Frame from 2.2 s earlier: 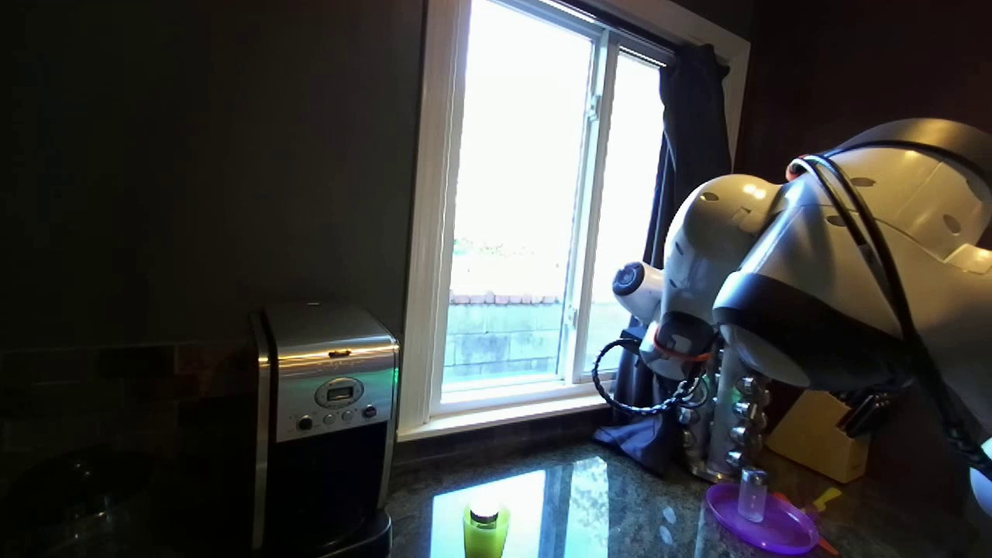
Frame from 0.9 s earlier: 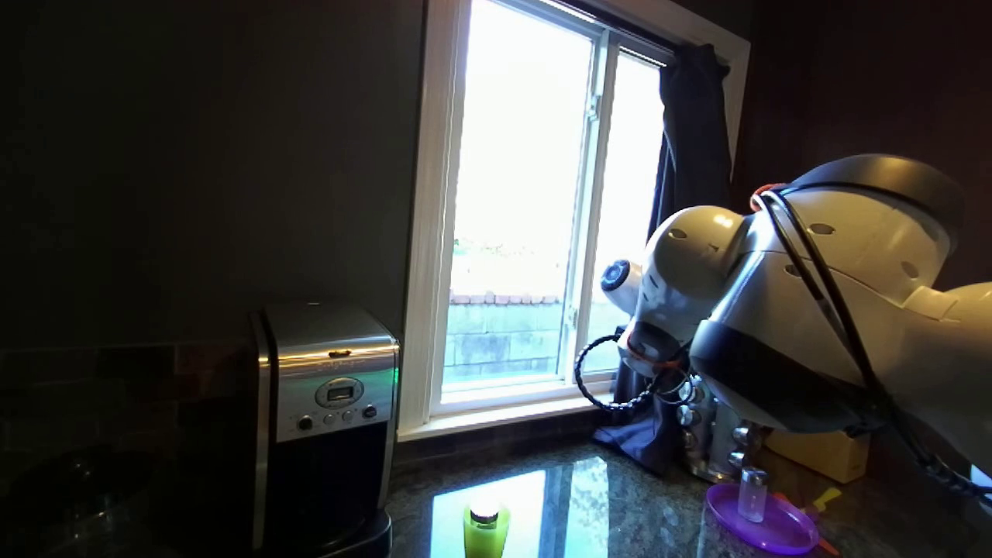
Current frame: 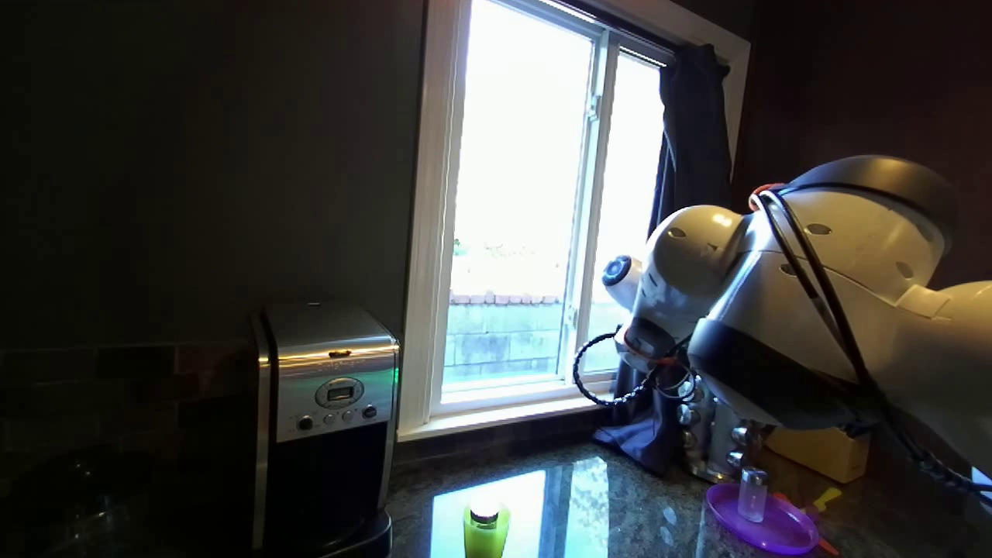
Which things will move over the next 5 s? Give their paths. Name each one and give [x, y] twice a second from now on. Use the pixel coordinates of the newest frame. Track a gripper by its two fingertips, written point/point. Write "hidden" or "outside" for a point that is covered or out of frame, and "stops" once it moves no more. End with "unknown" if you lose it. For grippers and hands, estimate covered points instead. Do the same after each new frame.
gripper: [702, 346]/[684, 338] [702, 346]/[685, 338] [700, 345]/[682, 337] [699, 345]/[682, 337] [701, 345]/[683, 339] [716, 352]/[697, 347] [717, 354]/[698, 350] [729, 356]/[709, 352] [722, 357]/[701, 354] stops

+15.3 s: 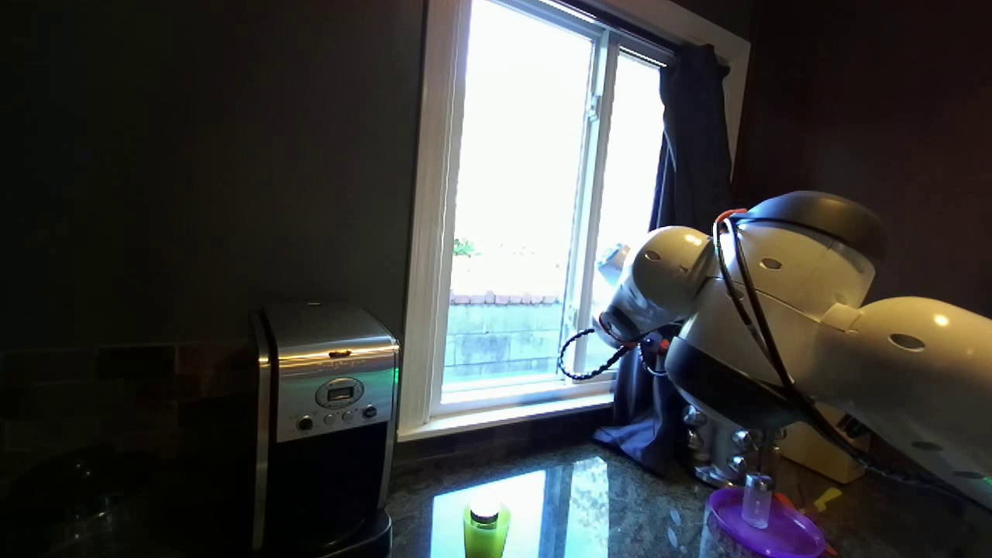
gripper: [707, 353]/[691, 348] [714, 355]/[698, 350] [717, 354]/[702, 349] [719, 354]/[703, 351] [720, 355]/[702, 356] [722, 356]/[704, 358] [723, 356]/[703, 358] [735, 357]/[700, 362] [733, 357]/[697, 364] [728, 362]/[691, 372] [722, 366]/[692, 371]

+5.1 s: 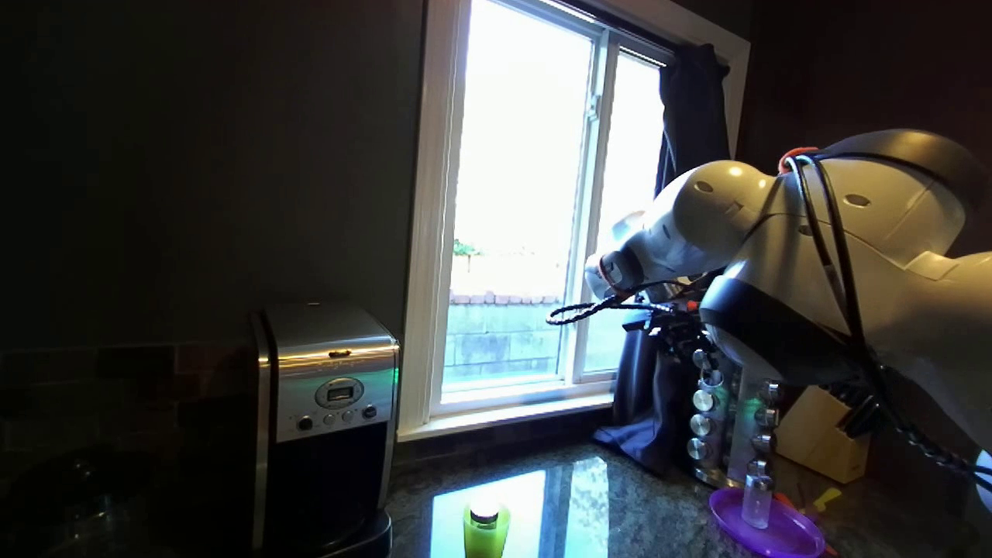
gripper: [719, 368]/[693, 372] [702, 379]/[697, 379] [695, 370]/[694, 370] [701, 367]/[700, 367] [698, 360]/[697, 360] [699, 358]/[699, 358] [702, 352]/[702, 352] stops

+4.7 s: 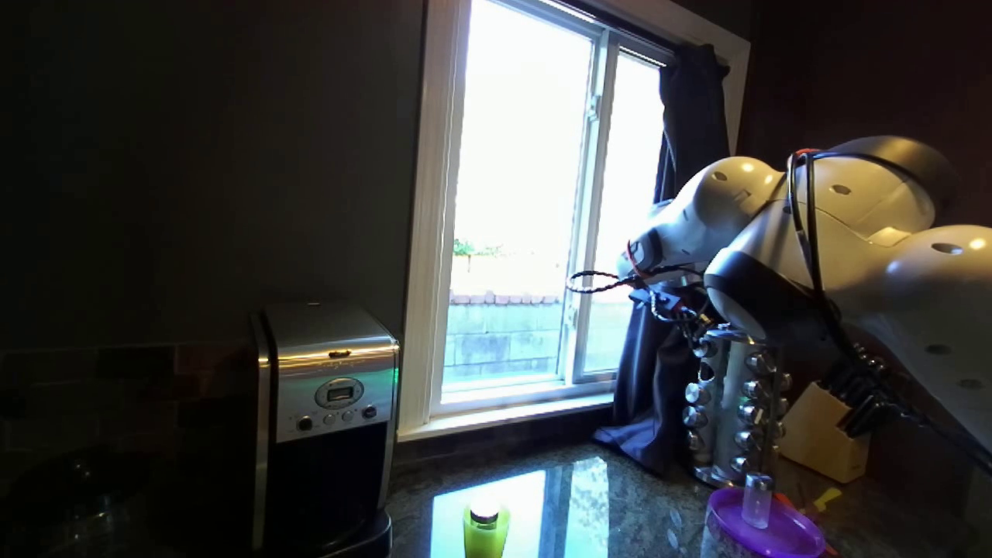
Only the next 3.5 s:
gripper: [698, 350]/[698, 350] [699, 348]/[698, 348] [700, 347]/[699, 347] [699, 346]/[699, 346] [695, 348]/[695, 347] [699, 348]/[698, 348] [720, 344]/[697, 343] [752, 328]/[706, 334]

